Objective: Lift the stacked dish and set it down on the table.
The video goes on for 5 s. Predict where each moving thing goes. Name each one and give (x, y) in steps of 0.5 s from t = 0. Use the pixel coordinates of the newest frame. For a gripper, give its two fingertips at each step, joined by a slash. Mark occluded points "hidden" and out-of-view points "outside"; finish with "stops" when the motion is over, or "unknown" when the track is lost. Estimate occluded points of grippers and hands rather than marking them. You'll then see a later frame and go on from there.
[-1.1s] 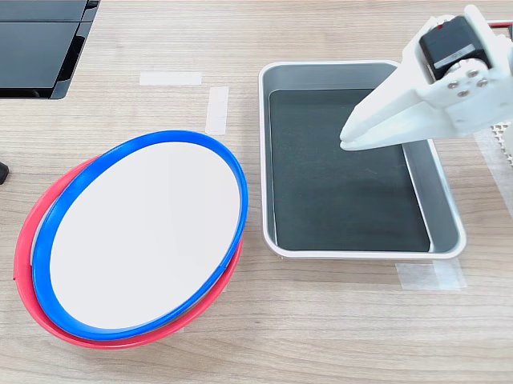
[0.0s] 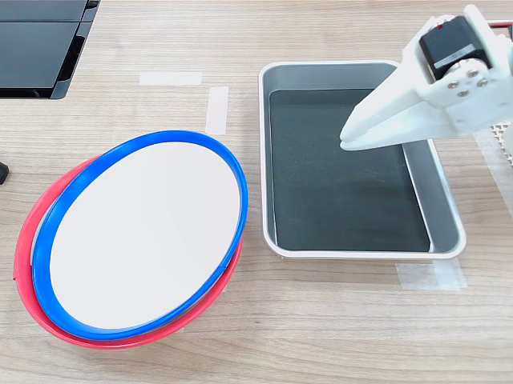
white bowl with blue rim: (140, 235) (140, 235) (140, 235) (140, 235) (139, 239) (141, 197) (146, 125) (150, 53) (155, 64) (160, 75) (167, 82)
white robot gripper: (342, 138)/(342, 146) (342, 141)/(343, 149) (295, 117)/(324, 139) (236, 158)/(274, 172) (229, 189)/(253, 197) (238, 155)/(253, 166) (235, 90)/(248, 106) (231, 24)/(244, 46) (231, 42)/(244, 61) (230, 60)/(244, 76) (227, 62)/(256, 78)

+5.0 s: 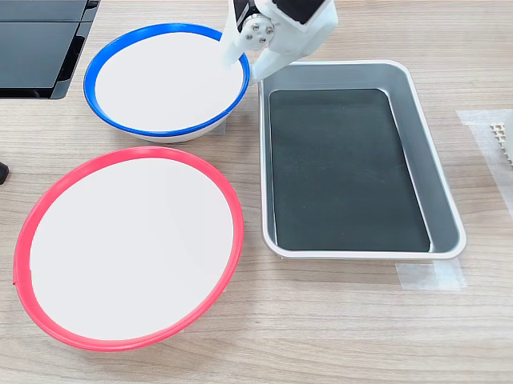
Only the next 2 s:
white robot gripper: (227, 62)/(256, 78) (273, 56)/(296, 62) (303, 99)/(302, 110) (334, 127)/(334, 135) (341, 134)/(341, 142)

